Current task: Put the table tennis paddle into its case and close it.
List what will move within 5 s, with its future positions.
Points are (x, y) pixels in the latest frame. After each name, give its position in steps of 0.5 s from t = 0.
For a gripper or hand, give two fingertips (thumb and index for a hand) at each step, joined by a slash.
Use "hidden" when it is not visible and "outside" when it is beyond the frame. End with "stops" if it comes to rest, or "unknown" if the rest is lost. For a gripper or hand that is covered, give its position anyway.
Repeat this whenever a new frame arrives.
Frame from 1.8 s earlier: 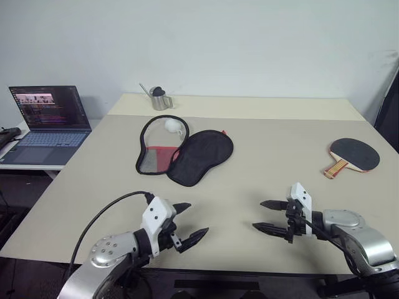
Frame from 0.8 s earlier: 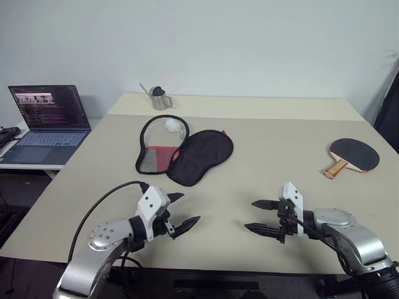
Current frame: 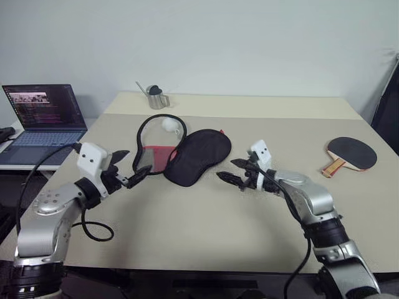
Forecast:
black and red paddle case: (181, 151) (181, 151) (178, 151) (177, 151) (185, 154) (199, 157) (214, 162) (229, 163) (231, 163) stops
white plush zipper charm: (171, 125) (171, 125) (166, 125) (165, 125) (169, 127) (176, 131) (185, 136) (195, 140) (197, 140) stops
left gripper: (130, 151)/(152, 166) (123, 146)/(143, 161) (125, 145)/(145, 161) (129, 146)/(148, 162) (143, 147)/(160, 165) (163, 148)/(178, 169) (182, 149)/(194, 173) (194, 150)/(204, 174) (195, 151)/(205, 176) (200, 146)/(211, 171) (212, 145)/(221, 172)
right gripper: (230, 161)/(216, 173) (206, 169)/(193, 180) (199, 166)/(188, 175) (196, 169)/(191, 174) (209, 171)/(206, 174) (232, 172)/(229, 175) (256, 173)/(253, 176) (275, 171)/(272, 174) (277, 171)/(274, 174) (299, 152)/(290, 158) (321, 147)/(307, 153)

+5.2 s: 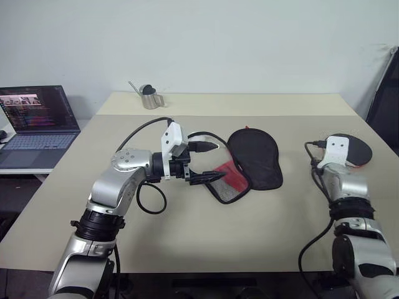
table tennis paddle: (347, 153) (347, 153) (346, 153) (340, 150) (323, 148) (306, 155) (304, 165) (302, 165) (295, 163) (304, 149) (264, 145)
left gripper: (219, 146)/(226, 174) (219, 148)/(227, 175) (219, 148)/(226, 175) (219, 147)/(226, 175) (219, 149)/(226, 177) (221, 154)/(227, 182) (224, 156)/(229, 184) (223, 156)/(228, 185) (215, 154)/(221, 182) (194, 154)/(203, 179) (192, 156)/(201, 181)
right gripper: (330, 148)/(314, 154) (339, 157)/(318, 156) (338, 161)/(326, 159) (337, 163)/(328, 161) (331, 164)/(323, 167) (322, 171)/(314, 180) (324, 184)/(314, 196) (309, 172)/(296, 182) (305, 174)/(299, 179) (314, 161)/(307, 166) (275, 158)/(269, 162)

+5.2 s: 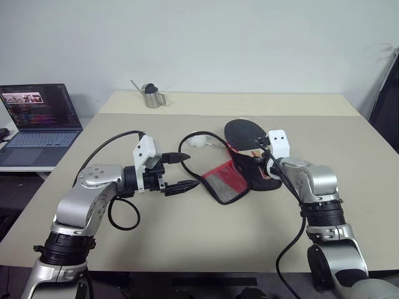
black and red paddle case: (232, 164) (232, 164) (232, 164) (232, 164) (232, 164) (233, 164) (236, 163) (249, 159) (258, 158) stops
table tennis paddle: (248, 143) (250, 148) (251, 151) (251, 152) (252, 152) stops
left gripper: (191, 157)/(200, 182) (191, 157)/(201, 182) (192, 157)/(202, 182) (187, 157)/(198, 181) (165, 156)/(180, 174) (158, 155)/(175, 168) (180, 154)/(196, 165) (219, 144)/(234, 158) (232, 139)/(246, 156) (212, 140)/(223, 160) (200, 138)/(213, 160)
right gripper: (259, 156)/(253, 160) (260, 160)/(254, 164) (260, 163)/(253, 167) (259, 161)/(252, 166) (259, 149)/(249, 157) (259, 144)/(246, 156) (258, 150)/(246, 163) (277, 143)/(262, 154) (296, 141)/(280, 150) (294, 152)/(278, 159) (281, 156)/(266, 162)

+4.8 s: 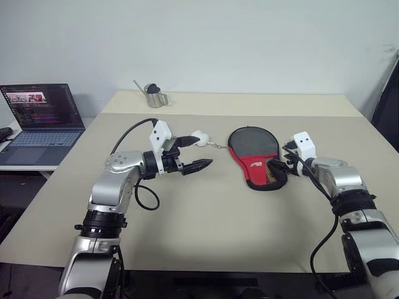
black and red paddle case: (257, 158) (253, 157) (247, 157) (246, 156) (224, 170) (226, 196) (229, 207) (232, 217) stops
table tennis paddle: (257, 153) (253, 153) (247, 153) (246, 153) (224, 166) (225, 190) (229, 200) (232, 209) stops
white plush zipper charm: (199, 138) (197, 139) (192, 140) (191, 140) (190, 141) (199, 154) (198, 160) (197, 165) stops
left gripper: (201, 139)/(213, 160) (199, 138)/(212, 159) (196, 140)/(209, 162) (184, 159)/(195, 181) (178, 182)/(185, 207) (181, 206)/(186, 237) (181, 211)/(184, 244) (181, 216)/(183, 250) (183, 218)/(184, 253) (189, 211)/(193, 244) (172, 187)/(185, 211)
right gripper: (284, 155)/(269, 162) (277, 156)/(263, 163) (262, 159)/(257, 163) (259, 161)/(256, 164) (236, 176)/(233, 179) (238, 204)/(235, 208) (242, 217)/(239, 221) (244, 228)/(241, 232) (244, 228)/(239, 233) (273, 206)/(256, 217) (237, 181)/(224, 198)

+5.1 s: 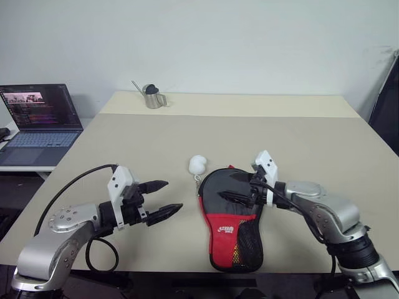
black and red paddle case: (232, 218) (233, 218) (234, 218) (234, 218) (234, 218) (234, 218) (237, 218) (241, 219) (244, 219) stops
table tennis paddle: (232, 210) (233, 210) (234, 210) (234, 210) (234, 210) (234, 210) (237, 210) (241, 211) (244, 211) stops
white plush zipper charm: (197, 165) (198, 165) (199, 165) (201, 164) (205, 162) (209, 160) (225, 156) (245, 153) hidden hidden hidden
white VR controller: hidden hidden hidden hidden hidden hidden hidden (2, 138) (16, 144) (29, 155) (28, 162)
left gripper: (168, 183)/(183, 204) (176, 171)/(190, 189) (188, 166)/(202, 181) (199, 161)/(211, 174) (203, 160)/(212, 169) (207, 160)/(214, 165) (222, 156)/(228, 161) (241, 153)/(246, 158) (251, 160)/(256, 164) (260, 169)/(264, 173) (260, 175)/(264, 179)
right gripper: (229, 176)/(218, 194) (227, 180)/(215, 196) (227, 182)/(214, 198) (229, 184)/(214, 200) (229, 187)/(214, 203) (228, 189)/(213, 206) (230, 191)/(214, 207) (234, 191)/(218, 207) (236, 192)/(221, 207) stops
human hand: outside outside outside outside outside outside outside (0, 128)/(19, 138) (14, 129)/(44, 141) (29, 144)/(60, 150) (29, 150)/(59, 154)

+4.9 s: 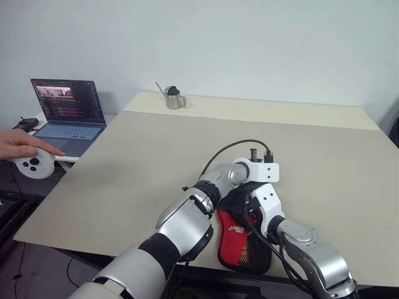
white plush zipper charm: hidden hidden (213, 150) (204, 156) (206, 155) (204, 156) (228, 151) (231, 152) stops
white VR controller: (32, 161) (8, 163) hidden hidden hidden hidden hidden hidden hidden hidden hidden
left gripper: (262, 176)/(267, 180) (249, 171)/(254, 176) (203, 137)/(213, 144) (171, 145)/(188, 154) (176, 136)/(195, 143) (177, 147)/(194, 156) (207, 148)/(223, 158) (202, 138)/(219, 149) (218, 164)/(226, 183) (236, 186)/(246, 205) (233, 189)/(242, 207)
right gripper: (239, 194)/(223, 208) (239, 193)/(224, 207) (239, 192)/(224, 206) (240, 188)/(228, 205) (241, 187)/(229, 204) (241, 186)/(230, 202) (241, 186)/(230, 202) (243, 186)/(231, 202) (252, 170)/(238, 188) (262, 159)/(247, 176) (237, 141)/(221, 152)
human hand: (36, 151)/(65, 154) (5, 147)/(34, 153) outside outside outside outside outside outside outside outside outside

